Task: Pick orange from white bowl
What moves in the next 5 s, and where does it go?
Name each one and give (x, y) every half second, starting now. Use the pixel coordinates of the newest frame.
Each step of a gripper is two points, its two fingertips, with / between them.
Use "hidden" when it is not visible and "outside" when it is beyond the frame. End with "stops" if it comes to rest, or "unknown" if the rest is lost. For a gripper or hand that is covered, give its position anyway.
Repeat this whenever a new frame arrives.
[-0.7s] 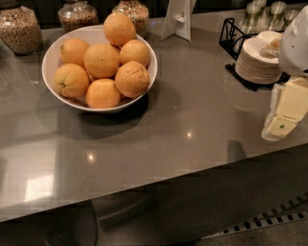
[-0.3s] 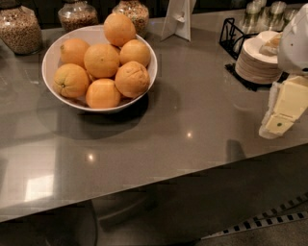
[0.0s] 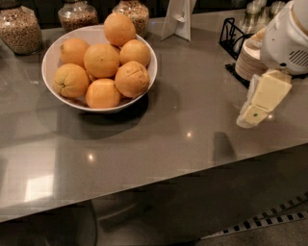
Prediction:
cream robot gripper: (243, 124)/(247, 44) (199, 89)/(218, 14) (183, 77)/(206, 3) (162, 78)/(191, 13) (143, 82)/(176, 22) (126, 86)/(161, 32) (118, 91)/(153, 41) (115, 96)/(147, 51) (116, 97)/(144, 61) (118, 96)/(142, 67) (119, 94)/(142, 65)

